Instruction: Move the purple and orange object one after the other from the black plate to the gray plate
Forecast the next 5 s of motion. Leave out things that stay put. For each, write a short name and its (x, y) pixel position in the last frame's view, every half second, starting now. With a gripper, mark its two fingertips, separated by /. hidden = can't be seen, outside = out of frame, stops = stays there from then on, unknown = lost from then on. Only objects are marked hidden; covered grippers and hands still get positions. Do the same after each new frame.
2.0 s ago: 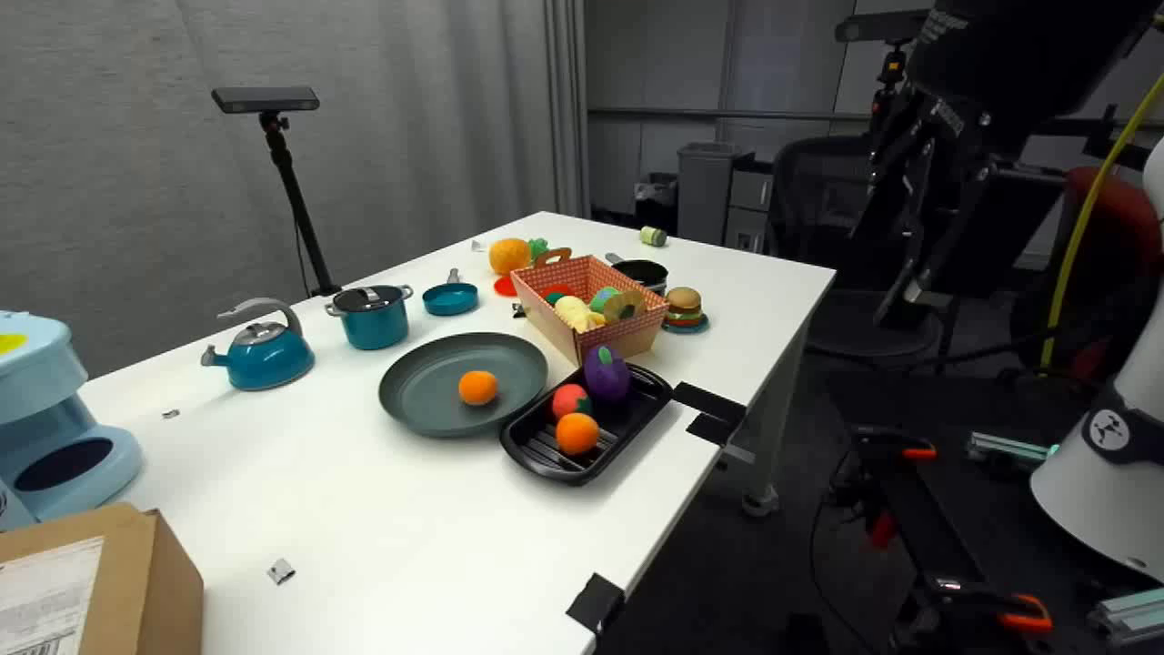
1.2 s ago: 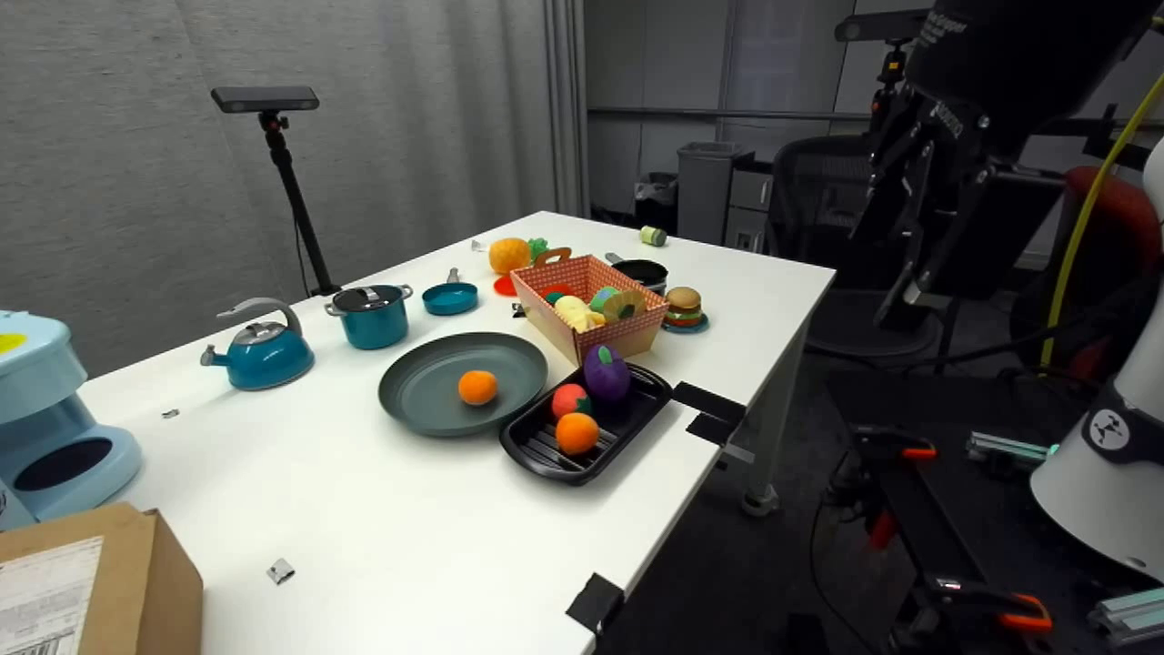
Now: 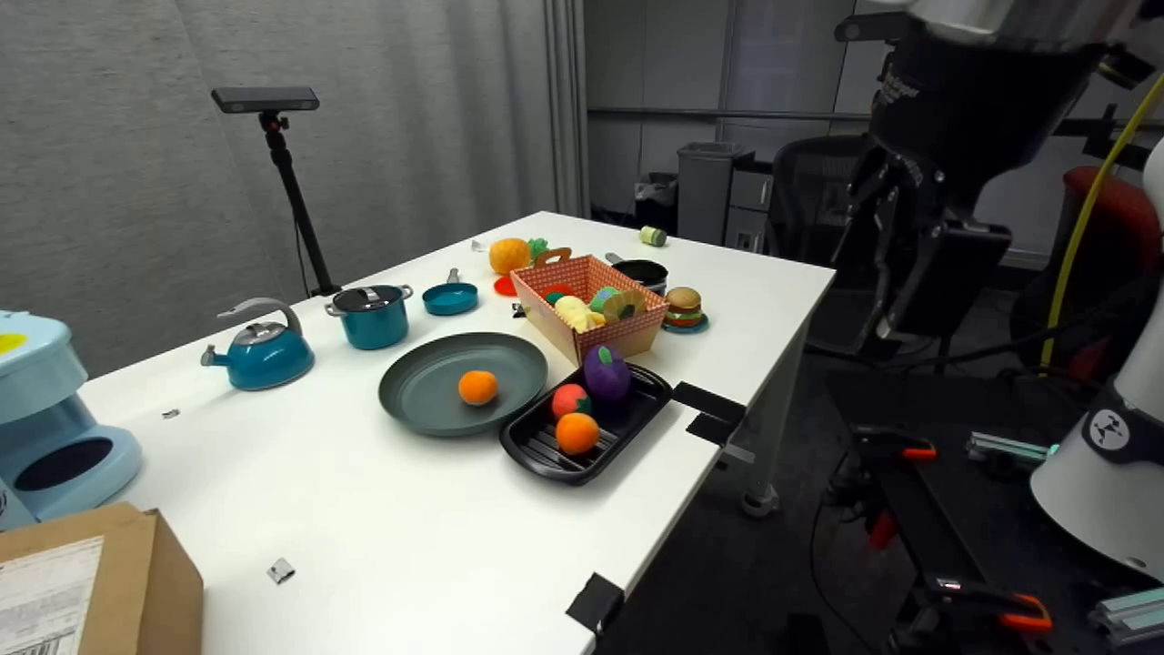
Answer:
purple plush eggplant: (606, 377) (606, 377) (606, 377) (606, 377) (606, 377) (606, 377) (607, 377) (607, 377) (589, 376) (567, 375) (539, 369)
red plush strawberry: (571, 402) (571, 402) (571, 402) (571, 402) (571, 402) (573, 402) (576, 402) (580, 402) (569, 409) (556, 417) (547, 422)
gripper: (846, 263)/(867, 347) (786, 289)/(778, 362) (730, 307)/(709, 369) (671, 319)/(646, 372) (644, 338)/(620, 388) (610, 343)/(585, 391) (602, 336)/(577, 381) (612, 347)/(588, 391) (606, 364)/(595, 386) (573, 376)/(565, 391) (530, 355)/(521, 369)

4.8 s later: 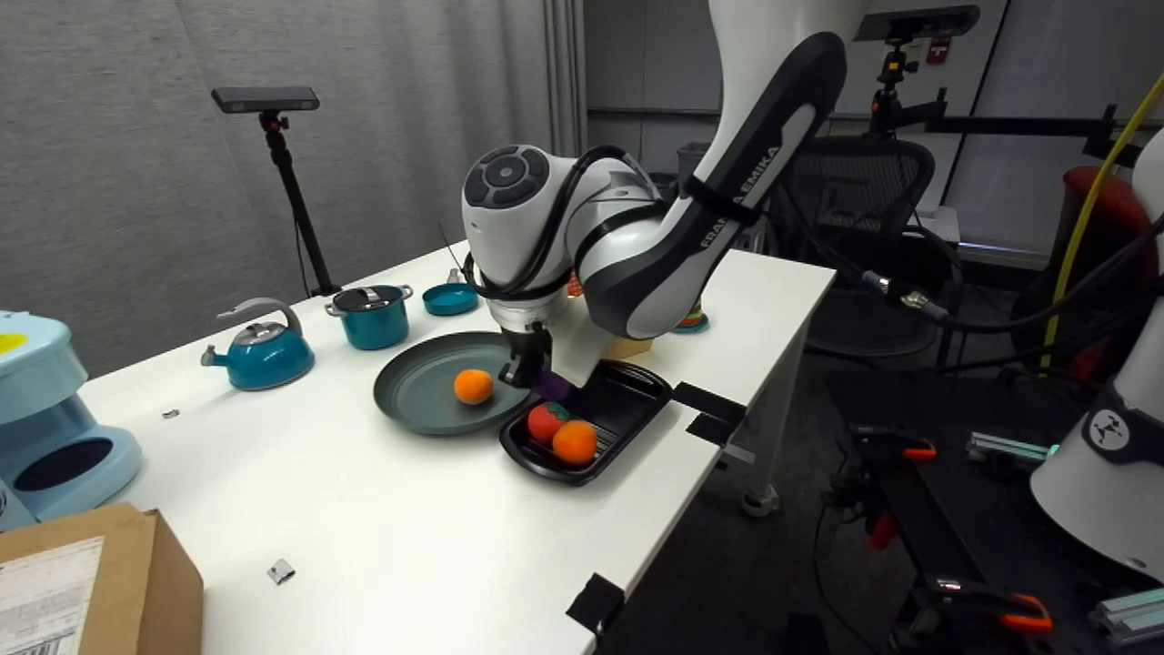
purple plush eggplant: (553, 375) (519, 360) (497, 351) (477, 342) hidden hidden hidden hidden hidden hidden (491, 380)
plain orange toy fruit: (473, 386) (458, 382) (448, 384) (439, 385) (449, 376) (451, 392) (450, 408) (445, 410) stops
round gray plate: (458, 382) (439, 380) (428, 383) (417, 384) (427, 361) (434, 365) (438, 374) (440, 377) stops
gripper: (544, 365)/(535, 380) (518, 348)/(508, 362) (495, 336)/(484, 350) (476, 326)/(464, 339) (496, 367)/(485, 381) (488, 373)/(478, 387) (488, 375)/(477, 389) (498, 366)/(471, 404) (498, 360)/(464, 408) (508, 336)/(471, 383) (551, 349)/(517, 404)

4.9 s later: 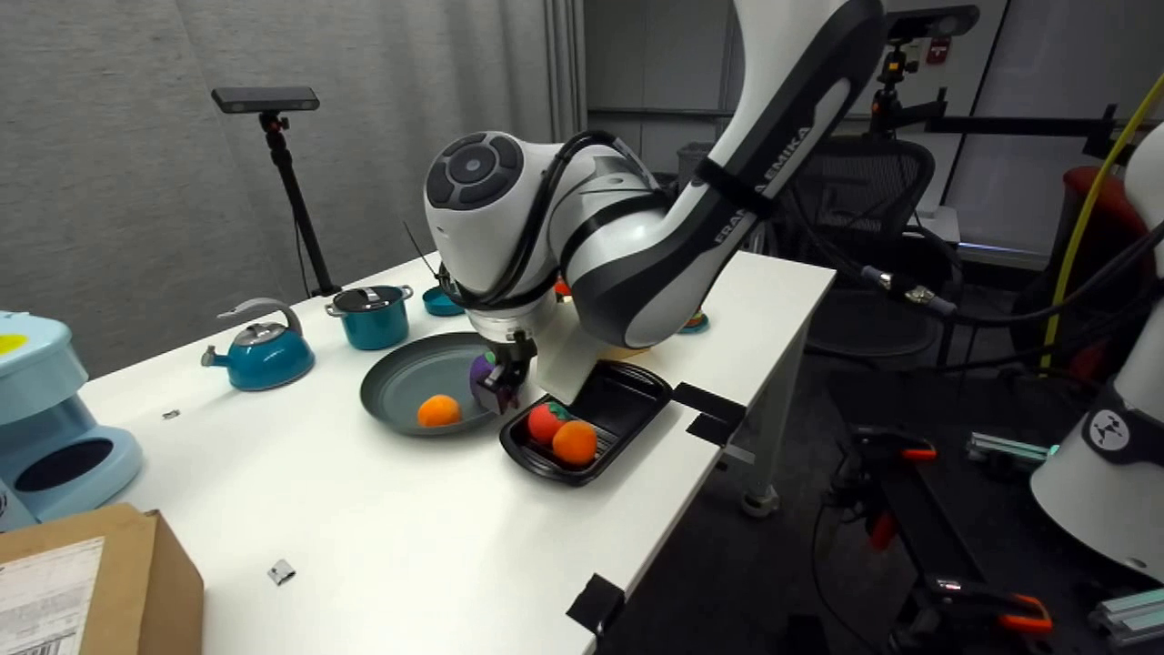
gripper: (545, 346)/(511, 399) (587, 370)/(557, 429) (619, 377)/(593, 434) (610, 372)/(583, 429) (594, 364)/(566, 421) (584, 386)/(558, 449) (591, 402)/(567, 466) (585, 395)/(562, 457) (581, 392)/(559, 451) (588, 400)/(569, 456) (580, 416)/(571, 442)

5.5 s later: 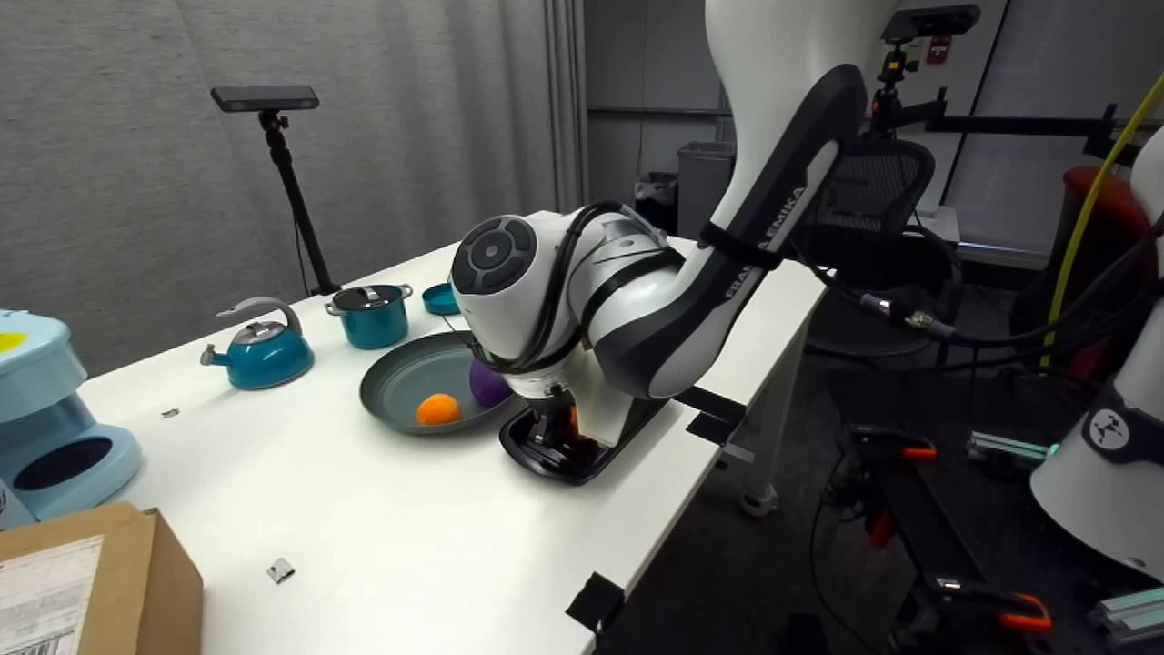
orange toy fruit with white mark: (566, 424) (528, 380) hidden hidden hidden hidden hidden hidden hidden hidden (409, 406)
gripper: (573, 414)/(567, 427) (550, 382)/(544, 393) (523, 356)/(516, 367) (520, 359)/(513, 370) (495, 339)/(487, 349) (473, 340)/(465, 350) (464, 365)/(457, 375) (459, 364)/(450, 376) (469, 351)/(441, 392) (469, 341)/(433, 391) (459, 314)/(420, 363)

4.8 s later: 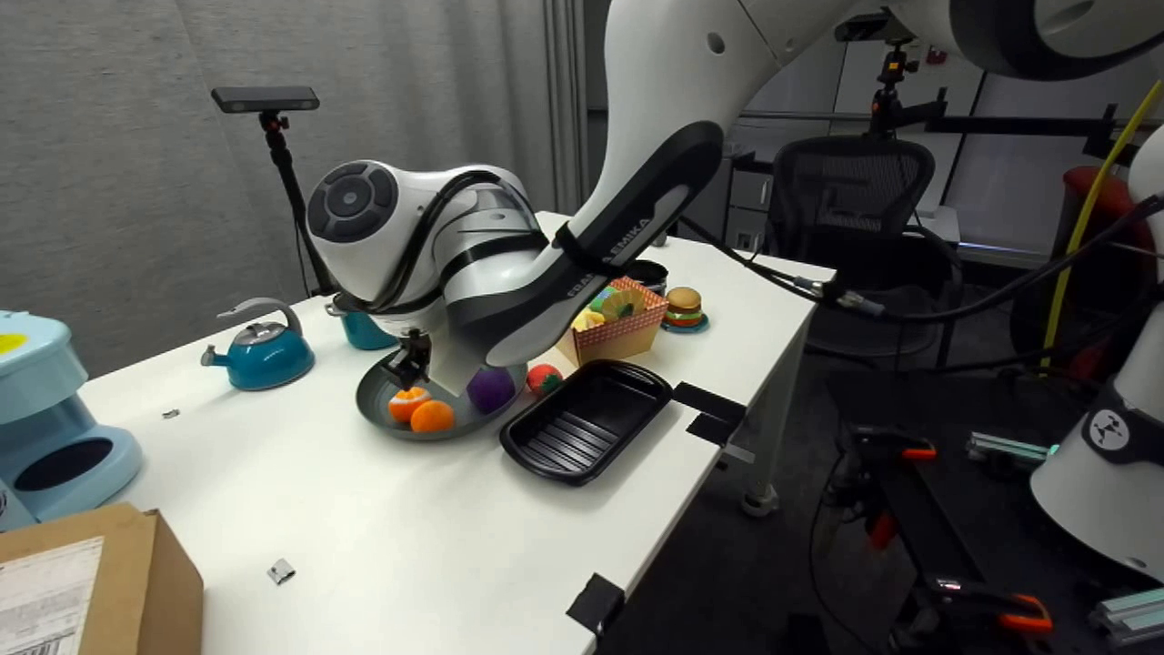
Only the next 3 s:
gripper: (461, 325)/(424, 374) (479, 304)/(439, 356) (571, 286)/(536, 346) (660, 280)/(647, 345) (704, 260)/(705, 311) (744, 268)/(743, 310) (764, 272)/(763, 314)

